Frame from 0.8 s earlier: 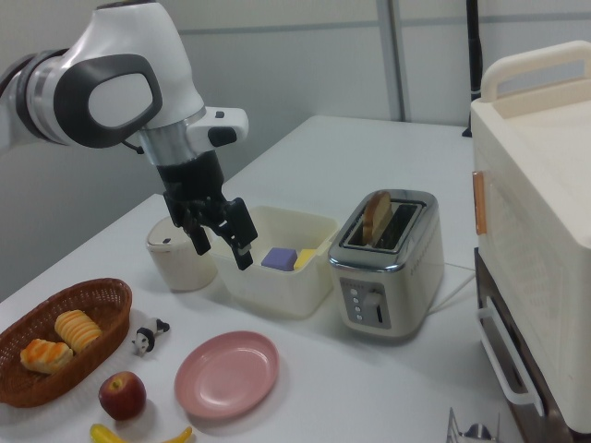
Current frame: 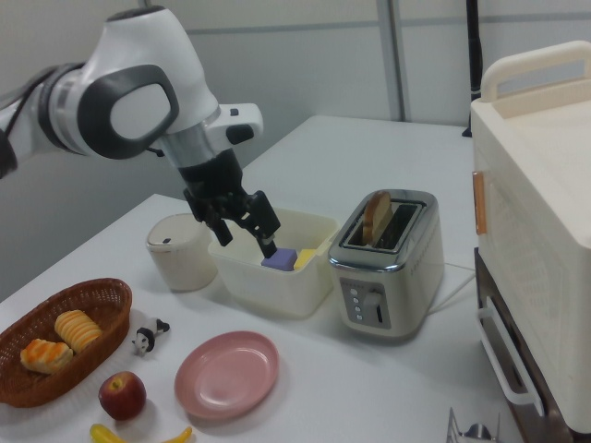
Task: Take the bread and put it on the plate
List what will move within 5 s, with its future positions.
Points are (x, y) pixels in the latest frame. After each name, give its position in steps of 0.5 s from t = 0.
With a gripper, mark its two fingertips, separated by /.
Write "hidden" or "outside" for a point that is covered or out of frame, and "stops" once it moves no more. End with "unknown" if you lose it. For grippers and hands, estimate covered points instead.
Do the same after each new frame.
slice of bread: (377, 230) (377, 230) (377, 230) (377, 227) (377, 224) (363, 213) (337, 196) (311, 178) (266, 217) (211, 288) (197, 330)
gripper: (270, 254)/(230, 244) (318, 235)/(278, 228) (367, 245)/(327, 239) (384, 229)/(354, 226) (376, 224)/(369, 223) (373, 185)/(368, 185) (351, 117)/(346, 117) (315, 138)/(310, 137) (268, 199)/(264, 198) (221, 267)/(216, 265) (207, 307)/(201, 306)

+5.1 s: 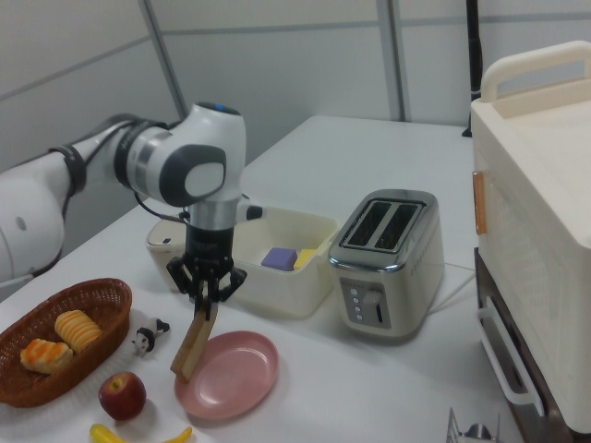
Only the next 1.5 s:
slice of bread: (195, 341) (235, 375) stops
gripper: (208, 318)/(201, 317) (249, 322)/(206, 315) (269, 292)/(224, 293) (256, 260)/(218, 254)

